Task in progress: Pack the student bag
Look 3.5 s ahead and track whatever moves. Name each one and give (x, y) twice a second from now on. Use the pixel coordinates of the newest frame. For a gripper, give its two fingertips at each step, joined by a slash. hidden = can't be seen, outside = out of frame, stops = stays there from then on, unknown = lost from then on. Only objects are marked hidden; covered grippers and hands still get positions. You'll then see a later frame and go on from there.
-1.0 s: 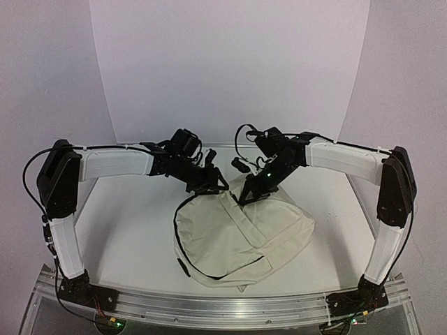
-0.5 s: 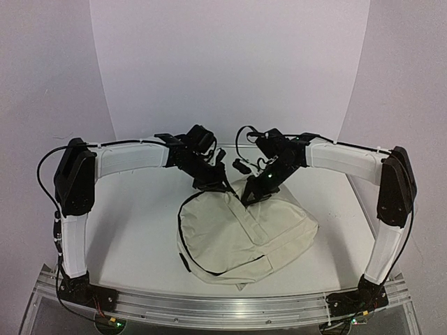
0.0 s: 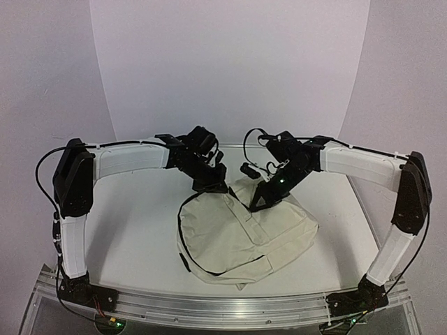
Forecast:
cream backpack with black zipper: (244, 232) (241, 229) (233, 221) (226, 213) (223, 207) (225, 206) (230, 202) (234, 200)
robot's left gripper: (226, 192)/(226, 192) (219, 190)/(220, 190) (210, 185)/(210, 185) (192, 192)/(192, 191) (179, 191)/(192, 183) (169, 213)/(188, 200) (188, 200)/(205, 189) (169, 181)/(192, 166)
robot's right gripper: (252, 210)/(252, 210) (268, 230)/(268, 230) (275, 228)/(275, 228) (264, 190)/(264, 190) (253, 176)/(269, 174) (266, 200)/(281, 203) (261, 202)/(276, 206) (282, 172)/(298, 173)

